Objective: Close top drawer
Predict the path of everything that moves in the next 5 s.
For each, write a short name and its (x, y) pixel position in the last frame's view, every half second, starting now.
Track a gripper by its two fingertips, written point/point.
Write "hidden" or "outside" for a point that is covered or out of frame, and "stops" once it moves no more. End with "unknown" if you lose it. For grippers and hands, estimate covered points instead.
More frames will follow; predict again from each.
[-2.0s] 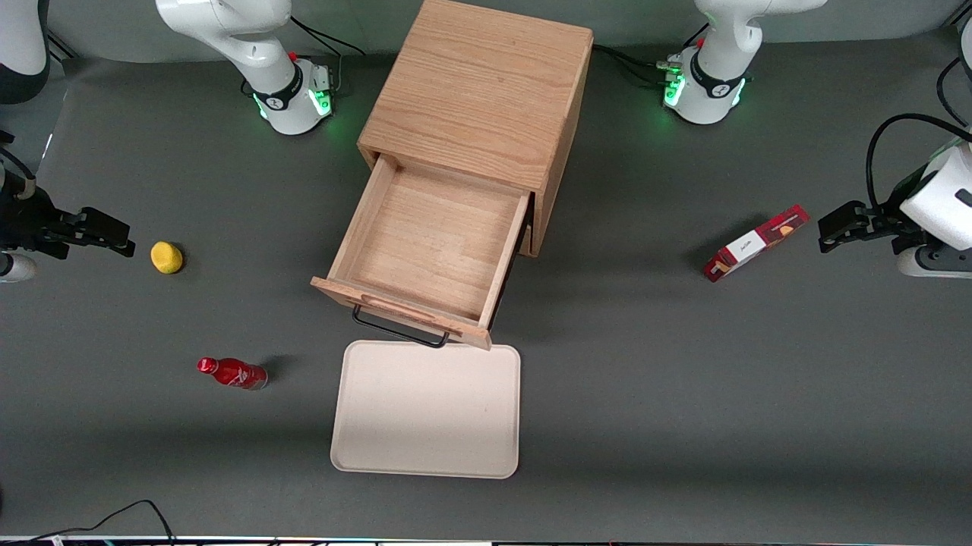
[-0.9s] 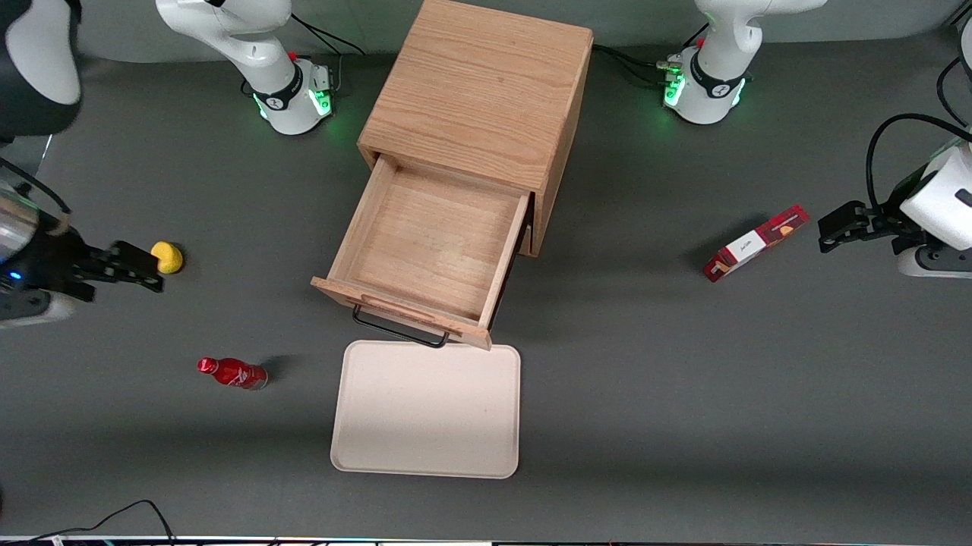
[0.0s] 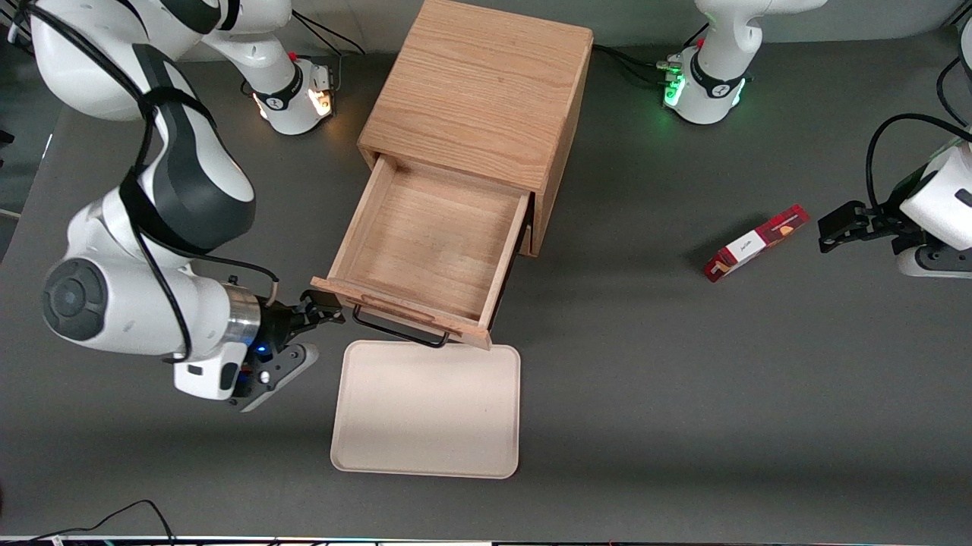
wooden top drawer: (430, 249) (430, 249) (430, 249) (430, 249) (430, 249) (431, 248) (435, 241) (440, 222) (446, 203) (451, 187) (456, 171)
gripper: (299, 352)/(341, 319) (331, 357)/(363, 319) (343, 357)/(373, 319) (353, 359)/(383, 321) (358, 359)/(387, 321) (363, 360)/(391, 322) (371, 354)/(399, 316) (380, 338)/(408, 299) (392, 319)/(420, 281) (396, 298)/(422, 259) (398, 278)/(424, 240)

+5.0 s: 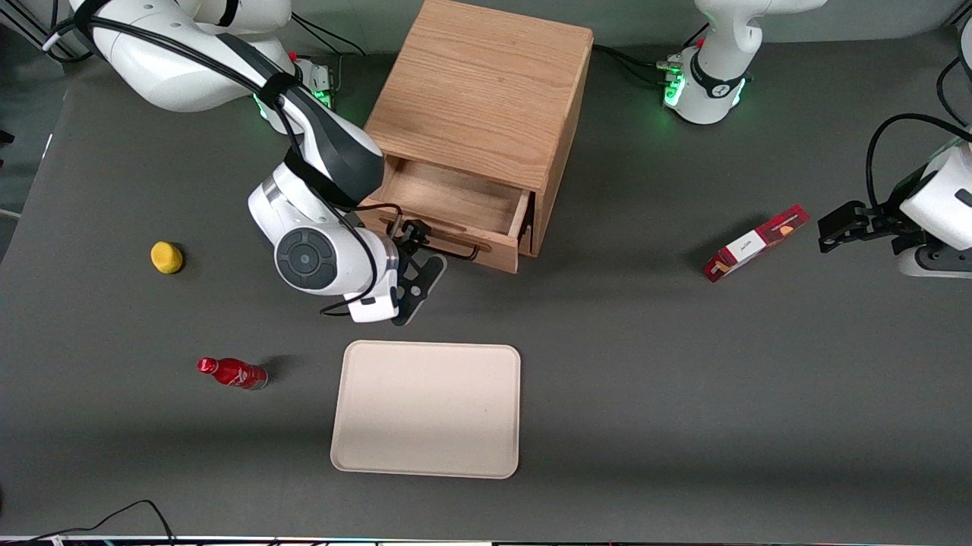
wooden top drawer: (456, 173) (461, 156) (466, 140) (470, 131) stops
gripper: (398, 280)/(424, 241) (404, 262)/(429, 223) (415, 248)/(441, 211) (421, 235)/(447, 198) (421, 234)/(448, 197) (421, 232)/(448, 196) (421, 231)/(448, 195) (419, 229)/(446, 193) (421, 228)/(448, 191) (424, 228)/(450, 189) (413, 228)/(440, 186)

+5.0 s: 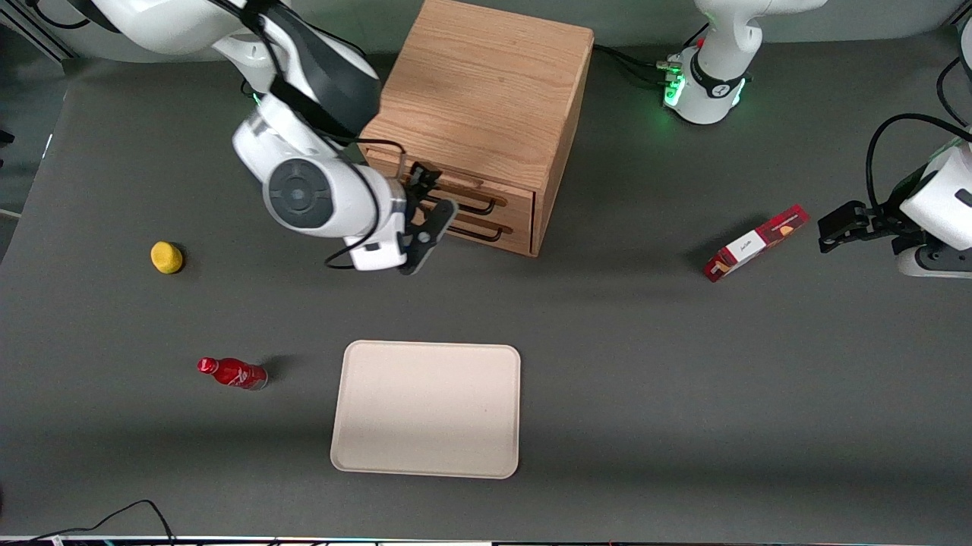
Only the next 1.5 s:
gripper: (409, 229)/(436, 187) (292, 252)/(333, 217) (128, 261)/(190, 247) (63, 246)/(125, 244)

